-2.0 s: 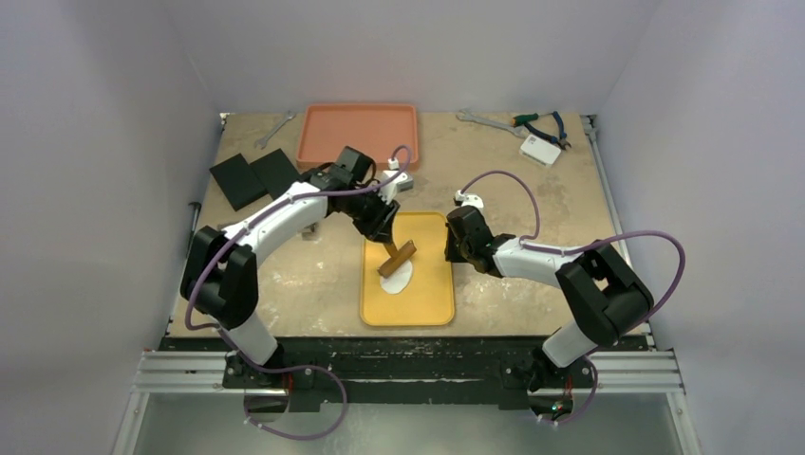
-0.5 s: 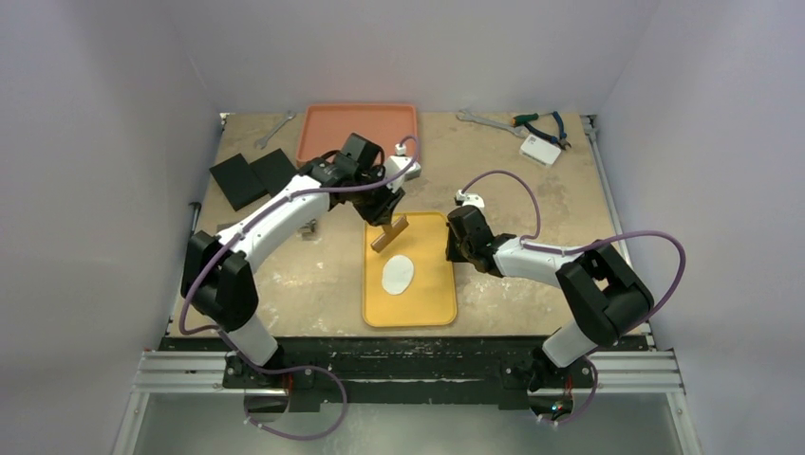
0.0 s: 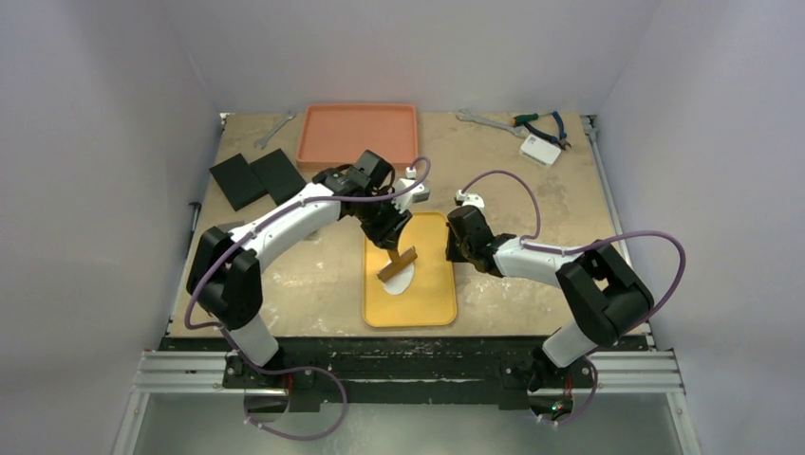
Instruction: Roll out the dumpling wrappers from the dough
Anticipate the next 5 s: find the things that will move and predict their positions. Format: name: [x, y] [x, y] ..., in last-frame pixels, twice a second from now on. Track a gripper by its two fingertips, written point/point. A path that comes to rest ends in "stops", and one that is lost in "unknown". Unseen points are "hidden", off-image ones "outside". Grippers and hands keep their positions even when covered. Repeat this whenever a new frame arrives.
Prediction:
wooden dough roller: [396, 260] [394, 258] [394, 258] [391, 254] [389, 250] [394, 246] [398, 250] [389, 250] [381, 238] [389, 252] [392, 259]
robot's left gripper: [392, 242]/[396, 247] [389, 237]/[393, 243] [388, 236]/[392, 242] [394, 240]/[397, 246] [387, 231]/[391, 238] [384, 229]/[388, 235] [397, 233]/[401, 240] [392, 244]/[396, 250] [380, 225]/[384, 231] [394, 237]/[398, 244] [389, 242]/[393, 248]

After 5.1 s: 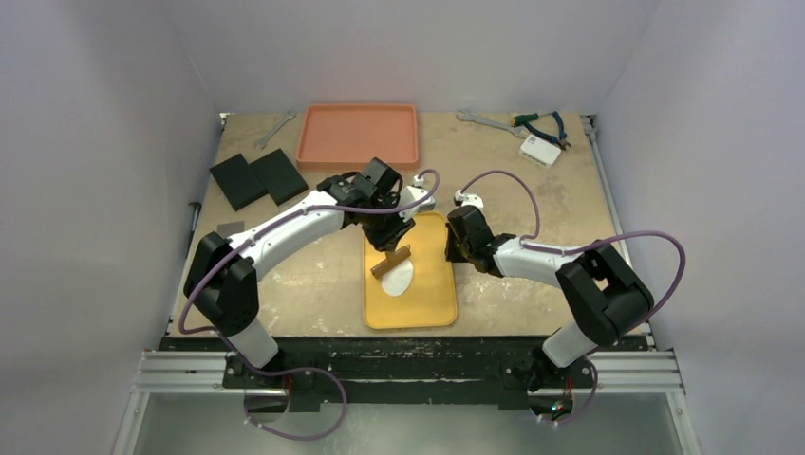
wooden dough roller: [391, 259] [383, 244] [389, 256] [391, 258] [383, 243] [384, 244] [394, 263] [400, 269] [401, 272] [400, 277] [401, 313]
robot's left gripper: [389, 240]/[392, 247] [379, 227]/[383, 233] [392, 244]/[396, 251] [387, 240]/[391, 246] [381, 232]/[385, 238] [384, 229]/[388, 236] [397, 248]/[400, 256] [404, 258]/[406, 266] [407, 269]/[408, 277] [407, 276]/[405, 285] [403, 305]/[400, 313]

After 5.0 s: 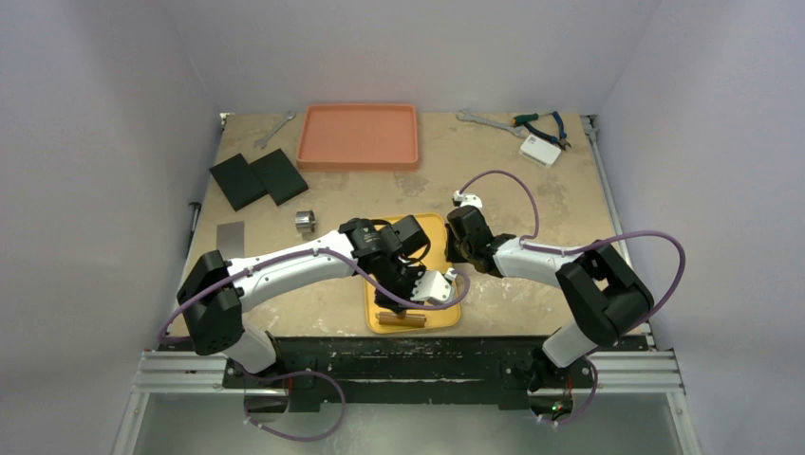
wooden dough roller: [401, 315] [409, 283] [405, 270] [403, 276] [401, 281] [400, 283] [399, 285] [397, 293] [396, 309] [401, 280] [404, 280]
robot's left gripper: [403, 305]/[400, 313] [413, 272]/[413, 281] [411, 266]/[412, 274] [408, 275]/[407, 284] [407, 278]/[405, 286] [406, 281]/[403, 289] [404, 285]/[401, 293] [401, 293]/[397, 301] [395, 306]/[392, 314] [409, 257]/[409, 266] [409, 278]/[408, 286]

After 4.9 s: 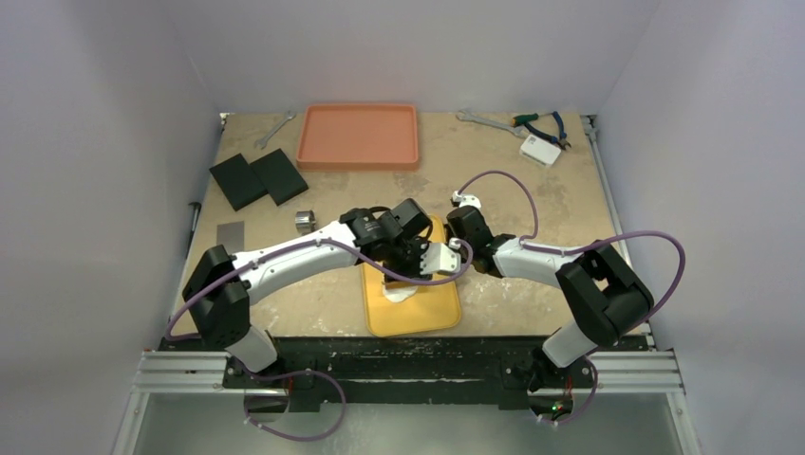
wooden dough roller: [404, 279] [403, 288] [401, 315] [405, 264] [401, 264] [400, 277] [399, 283] [396, 303] [398, 310] [402, 295] [405, 282]
robot's left gripper: [409, 274]/[408, 283] [408, 286]/[405, 294] [404, 307]/[400, 314] [407, 252]/[408, 261] [403, 260]/[404, 268] [407, 280]/[405, 288] [407, 286]/[404, 294] [405, 292]/[402, 300] [400, 312]/[396, 320] [412, 262]/[412, 271] [409, 274]/[410, 282]

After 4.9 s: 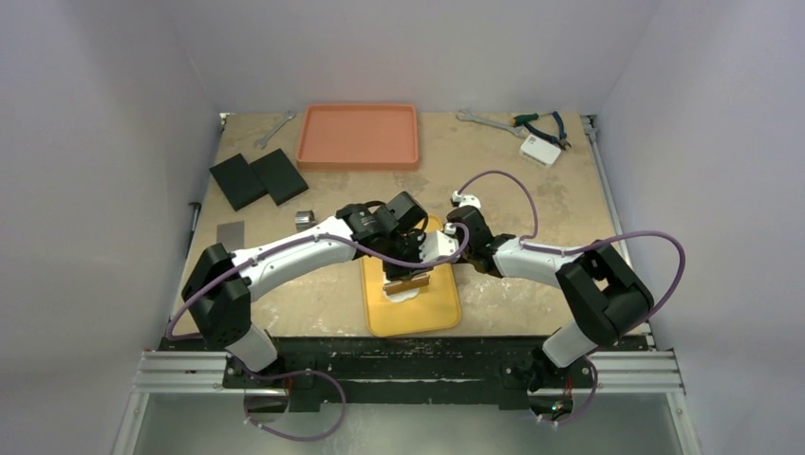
wooden dough roller: [405, 282] [403, 285] [400, 292] [400, 281] [400, 271] [405, 290] [404, 309] [406, 299] [406, 291] [402, 278] [399, 265]
robot's left gripper: [409, 273]/[410, 281] [408, 285]/[407, 293] [407, 290]/[404, 299] [399, 302]/[397, 310] [404, 257]/[405, 265] [409, 288]/[407, 296] [405, 303]/[402, 311] [401, 288]/[400, 296] [408, 272]/[409, 279] [400, 256]/[403, 262] [393, 243]/[397, 247]

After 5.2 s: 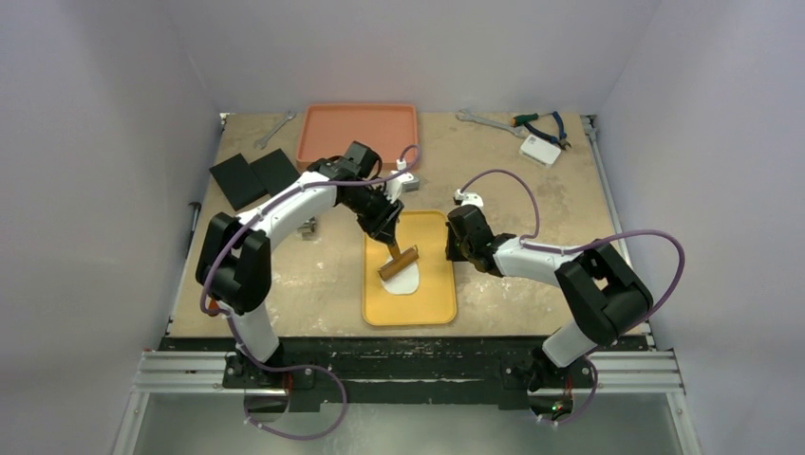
wooden dough roller: [398, 259] [396, 258] [396, 256] [397, 254] [390, 242] [382, 227] [389, 236] [404, 256] [407, 269] [406, 266] [397, 250]
robot's left gripper: [389, 237]/[393, 241] [392, 235]/[395, 240] [389, 233]/[393, 238] [393, 232]/[396, 237] [386, 226]/[390, 231] [376, 205]/[380, 211] [391, 221]/[395, 227] [403, 237]/[406, 243] [403, 248]/[406, 254] [399, 245]/[403, 252] [394, 238]/[397, 245]

